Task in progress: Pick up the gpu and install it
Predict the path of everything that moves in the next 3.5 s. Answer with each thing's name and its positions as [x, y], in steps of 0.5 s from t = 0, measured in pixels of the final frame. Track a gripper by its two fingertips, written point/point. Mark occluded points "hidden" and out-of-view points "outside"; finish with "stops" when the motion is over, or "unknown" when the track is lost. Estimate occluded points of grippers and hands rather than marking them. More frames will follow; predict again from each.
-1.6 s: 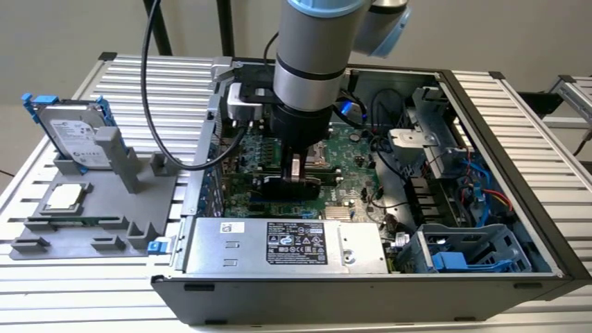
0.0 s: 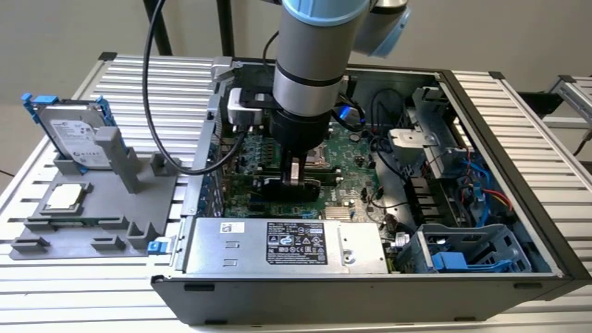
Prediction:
gripper: [287, 189]/[287, 189] [288, 164]/[288, 207] [288, 164]/[288, 206] [288, 155]/[289, 198] [289, 145]/[290, 189] [290, 138]/[291, 181] [289, 164]/[289, 164] [289, 164]/[289, 164]

